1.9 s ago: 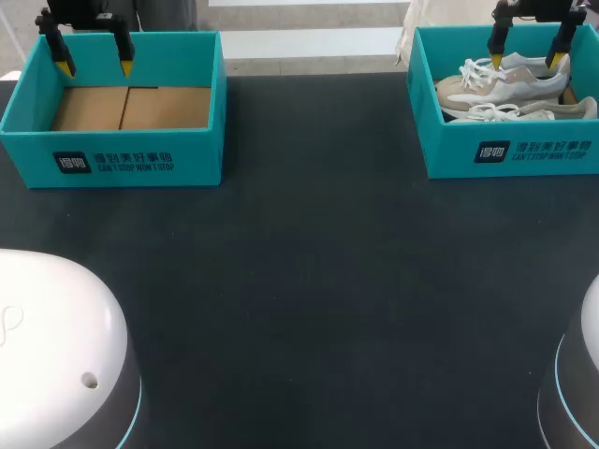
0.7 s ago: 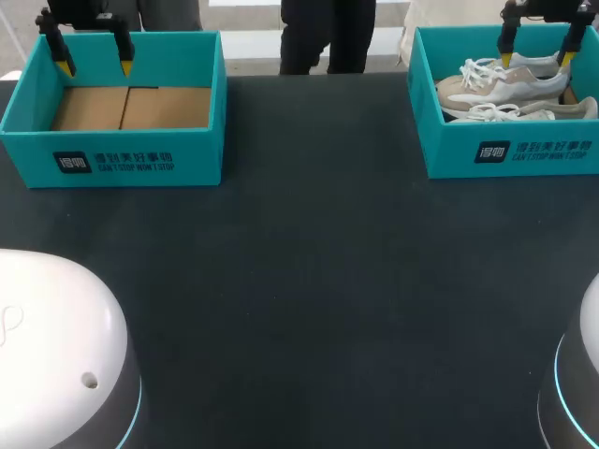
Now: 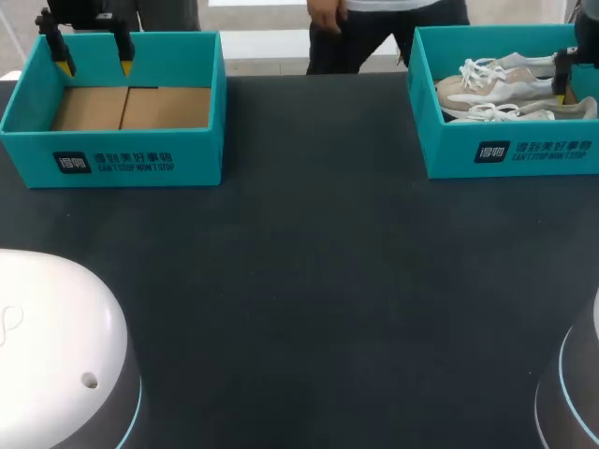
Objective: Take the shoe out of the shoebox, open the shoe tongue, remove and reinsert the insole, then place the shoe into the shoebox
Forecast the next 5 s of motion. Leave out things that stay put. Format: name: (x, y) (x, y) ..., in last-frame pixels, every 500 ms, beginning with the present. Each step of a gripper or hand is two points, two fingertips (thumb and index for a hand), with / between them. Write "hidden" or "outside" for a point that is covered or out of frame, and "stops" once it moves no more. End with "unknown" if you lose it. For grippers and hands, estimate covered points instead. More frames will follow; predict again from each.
white sneaker: (520, 129) (520, 129) (525, 112) (530, 95) (533, 82) (528, 76) (523, 71) (486, 101) (440, 140) (388, 195) (339, 245)
black and blue insole: hidden hidden hidden hidden hidden hidden hidden hidden (428, 159) (393, 198) (344, 244)
hand on the left: (345, 19)/(338, 33) (471, 17)/(460, 27) (470, 19)/(458, 30) (469, 21)/(457, 32) (466, 22)/(455, 33) (463, 21)/(451, 32) (459, 21)/(448, 30) (463, 21)/(453, 28) (469, 21)/(460, 25) (466, 19)/(459, 25) outside
robot's right gripper: (561, 107)/outside (565, 117)/outside (581, 130)/(594, 129) (597, 112)/outside outside outside outside outside (544, 123)/(550, 123) (486, 198)/(492, 198) (433, 236)/(439, 235)

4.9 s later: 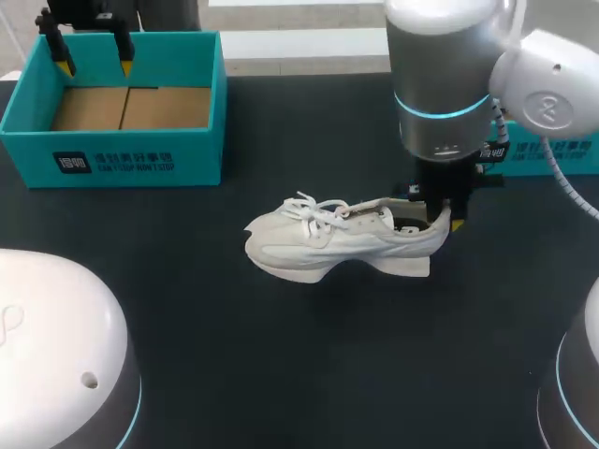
white sneaker: (345, 239) (315, 265) (306, 272) (297, 279) stops
black and blue insole: (350, 239) (320, 264) (311, 271) (302, 277) stops
hand on the left: outside outside outside outside outside outside (326, 9)/(322, 18) (315, 15)/(310, 25) (303, 21)/(298, 31) (294, 25)/(290, 36) (297, 24)/(293, 34)
hand on the right: outside outside outside outside outside outside (423, 23)/(437, 28) (420, 22)/(431, 27) (417, 21)/(426, 26) (414, 20)/(421, 25) (413, 20)/(418, 25)
robot's right gripper: (443, 231)/(449, 230) (407, 256)/(413, 255) (381, 273)/(387, 273) (359, 251)/(405, 245) (395, 232)/(444, 208) (429, 233)/(457, 199) (439, 231)/(445, 191) (460, 243)/(453, 199) (467, 244)/(459, 201) (460, 270)/(456, 226) (448, 295)/(448, 251)

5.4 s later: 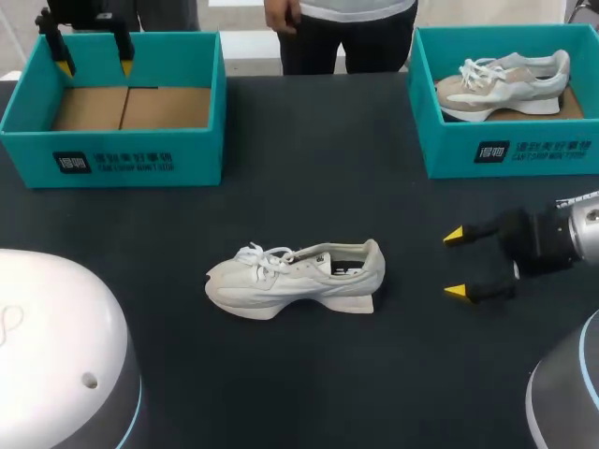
robot's left gripper: (77, 78)/(126, 77) (77, 78)/(126, 77) (77, 78)/(126, 77) (77, 78)/(126, 77) (77, 78)/(126, 77) (100, 84)/(148, 82) (150, 127)/(203, 124) (149, 139)/(204, 135) (205, 195)/(260, 192) (252, 233)/(304, 238) (280, 249)/(331, 257)
robot's right gripper: (447, 293)/(446, 250) (416, 296)/(420, 252) (379, 301)/(387, 259) (354, 305)/(360, 263) (343, 305)/(347, 267) stops

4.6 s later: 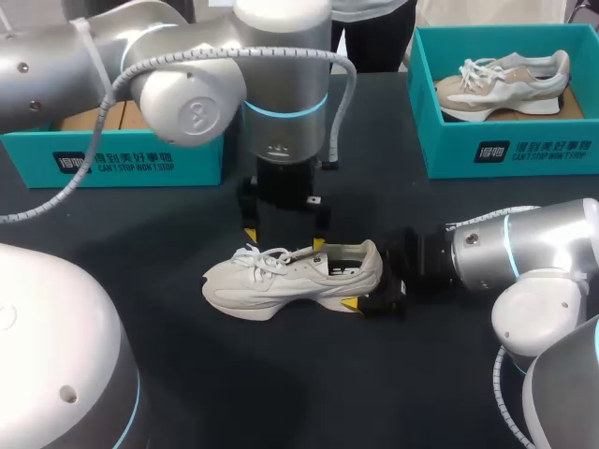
robot's left gripper: (259, 239)/(311, 245) (282, 251)/(333, 259) (277, 264)/(326, 273) (253, 268)/(301, 271) (267, 260)/(279, 260) (256, 257)/(259, 257) (219, 275)/(222, 275) (191, 292)/(218, 288) (193, 259)/(247, 260) (215, 226)/(263, 245) (233, 222)/(260, 254)

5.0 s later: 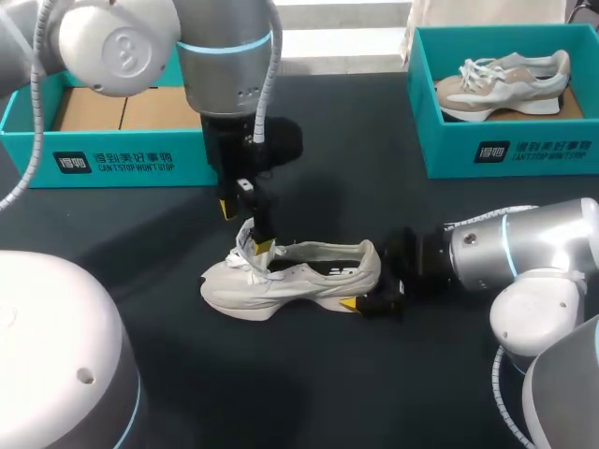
robot's left gripper: (233, 222)/(260, 254) (287, 236)/(289, 253) (308, 244)/(308, 245) (316, 254)/(316, 255) (324, 270)/(324, 271) (320, 286)/(320, 286) (320, 289)/(319, 291) (319, 283)/(317, 296) (318, 290)/(317, 292) (312, 279)/(311, 280) (303, 267)/(302, 268)

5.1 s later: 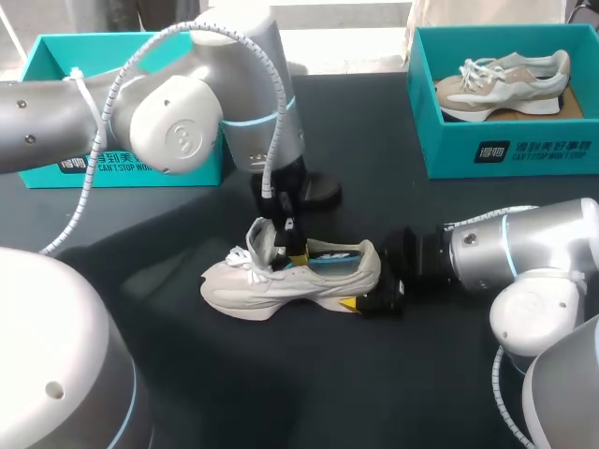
black and blue insole: (298, 268) (301, 262) (316, 259) (322, 258) (322, 258) (322, 257) (322, 257) (325, 249) (332, 231) (342, 199) (350, 167)
robot's left gripper: (302, 264)/(302, 265) (305, 253)/(305, 254) (330, 252)/(330, 253) (339, 253)/(336, 269) (336, 245)/(337, 262) (339, 248)/(342, 267) (341, 247)/(345, 265) (349, 252)/(350, 256) (359, 229)/(359, 232) (368, 198)/(367, 201) (366, 161)/(366, 164)

